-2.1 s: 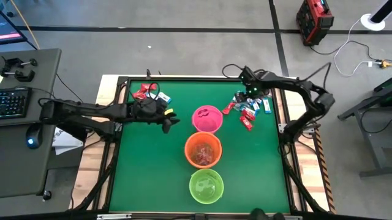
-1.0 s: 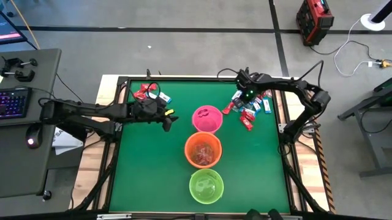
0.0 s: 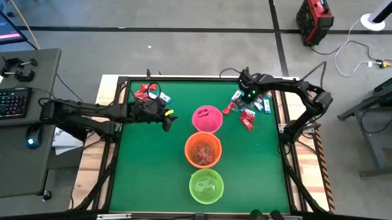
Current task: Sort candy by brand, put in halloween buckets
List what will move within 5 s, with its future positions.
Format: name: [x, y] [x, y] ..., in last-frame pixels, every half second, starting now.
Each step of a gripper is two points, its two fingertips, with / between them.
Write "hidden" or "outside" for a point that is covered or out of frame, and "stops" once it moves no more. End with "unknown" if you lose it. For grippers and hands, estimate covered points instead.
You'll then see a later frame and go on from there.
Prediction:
clear-wrapped candy: [238, 106] [225, 116] [209, 144] [205, 153] stops
clear-wrapped candy: [236, 108] [236, 108] hidden hidden [236, 108] [237, 108] [237, 108] [234, 105] [226, 117] [212, 142] [204, 146]
robot's left gripper: [173, 112]/[177, 117] [172, 110]/[177, 115] [172, 108]/[176, 113] [171, 91]/[176, 95] [170, 97]/[175, 101] [171, 99]/[176, 102] [171, 99]/[176, 103] [170, 99]/[175, 103] [172, 101]/[177, 105] [176, 103]/[181, 106] [176, 104]/[181, 107]
robot's right gripper: [246, 102]/[246, 102] [227, 115]/[227, 115] [207, 142]/[208, 141] [209, 140]/[209, 134] [232, 104]/[239, 102] [238, 102]/[244, 104] [236, 103]/[240, 105] [239, 95]/[240, 95] [220, 111]/[220, 111] [209, 137]/[210, 137] [216, 133]/[218, 125]

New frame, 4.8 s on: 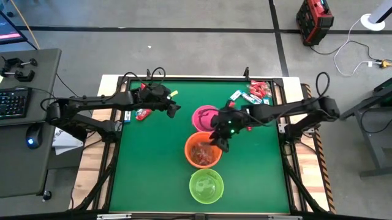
clear-wrapped candy: [251, 87] hidden [251, 87] [251, 87] [251, 87] [248, 88] [244, 88] [232, 92] [213, 131] [203, 149] [202, 151]
robot's right gripper: [209, 144]/[210, 139] [237, 106]/[243, 102] [250, 83]/[256, 84] [243, 84]/[249, 82] [245, 85]/[250, 83] [244, 88]/[250, 86] [249, 86]/[250, 86] [232, 83]/[232, 83] [214, 140]/[214, 140] [204, 150]/[205, 144] [230, 114]/[235, 107]

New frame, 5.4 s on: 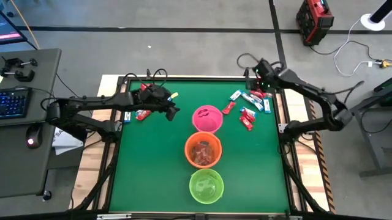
clear-wrapped candy: hidden [265, 87] [265, 88] [264, 88] [257, 93] [230, 120] [210, 143] [204, 152] stops
robot's right gripper: [254, 88]/[263, 90] [258, 77]/[265, 82] [262, 83]/[268, 88] [264, 88]/[266, 90] [261, 79]/[261, 79] [225, 100]/[225, 100] [211, 146]/[211, 146] [212, 136]/[216, 128] [255, 101]/[263, 101] [257, 93]/[262, 95] [265, 87]/[269, 90]

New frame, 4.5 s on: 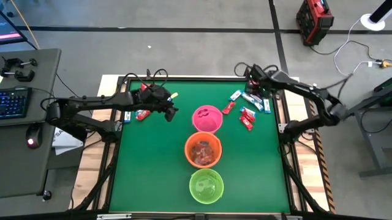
clear-wrapped candy: hidden hidden hidden [268, 98] [267, 100] [253, 94] [234, 115] [216, 137] [203, 152] stops
robot's left gripper: [174, 105]/[178, 109] [174, 108]/[178, 112] [174, 108]/[178, 113] [174, 108]/[178, 113] [174, 108]/[178, 113] [173, 107]/[178, 112] [173, 105]/[177, 109] [173, 105]/[177, 109] [173, 105]/[177, 109] [160, 100]/[165, 104] [144, 111]/[150, 114]
robot's right gripper: [257, 93]/[262, 95] [265, 87]/[269, 90] [270, 95]/[272, 99] [270, 97]/[272, 100] [270, 99]/[270, 99] [257, 89]/[257, 89] [216, 117]/[216, 117] [204, 148]/[204, 148] [206, 146]/[207, 143] [225, 124]/[229, 115] [224, 128]/[229, 121]

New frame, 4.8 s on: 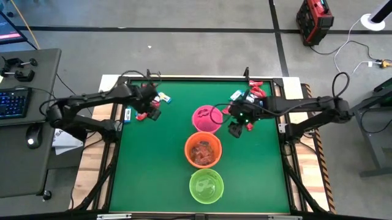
red candy bar: [143, 114] [144, 116] [145, 117] [184, 103] [203, 117] [207, 126] stops
red candy bar: [246, 123] [246, 123] [246, 123] [246, 123] [246, 123] [246, 123] [246, 123] [245, 124] [228, 114] [209, 114] [207, 121]
robot's left gripper: [147, 111]/[153, 115] [143, 111]/[149, 115] [149, 116]/[150, 116] [185, 105]/[186, 105] [203, 117]/[205, 120] [196, 99]/[200, 104] [183, 81]/[186, 86] [170, 74]/[172, 78] [152, 68]/[154, 74] [155, 77]/[159, 81] [154, 80]/[160, 84]
robot's right gripper: [228, 126]/[233, 118] [222, 128]/[227, 121] [221, 128]/[226, 121] [228, 112]/[233, 105] [234, 109]/[240, 103] [251, 123]/[259, 120] [245, 126]/[253, 122] [247, 127]/[251, 125] [229, 107]/[230, 107] [212, 118]/[212, 118] [209, 115]/[213, 108]

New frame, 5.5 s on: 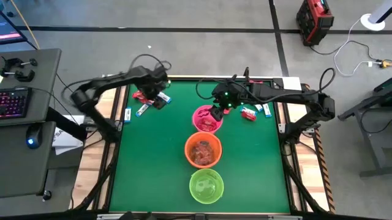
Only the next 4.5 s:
red candy bar: [153, 103] [153, 103] [153, 103] [153, 103] [160, 105] [192, 113] [208, 123] stops
blue and white candy bar: [142, 110] [142, 110] [142, 110] [141, 113] [139, 118] stops
robot's left gripper: [153, 101]/[158, 106] [148, 99]/[151, 106] [155, 96]/[155, 104] [153, 99]/[152, 106] [155, 106]/[155, 107] [197, 114]/[197, 114] [206, 115]/[209, 121] [196, 95]/[199, 100] [198, 90]/[201, 95] [191, 71]/[192, 79]
robot's right gripper: [209, 110]/[214, 103] [207, 114]/[213, 107] [207, 113]/[213, 105] [207, 113]/[213, 106] [220, 107]/[227, 100] [235, 99]/[243, 92] [238, 101]/[246, 95] [247, 119]/[255, 115] [247, 121]/[254, 116] [247, 121]/[250, 118]

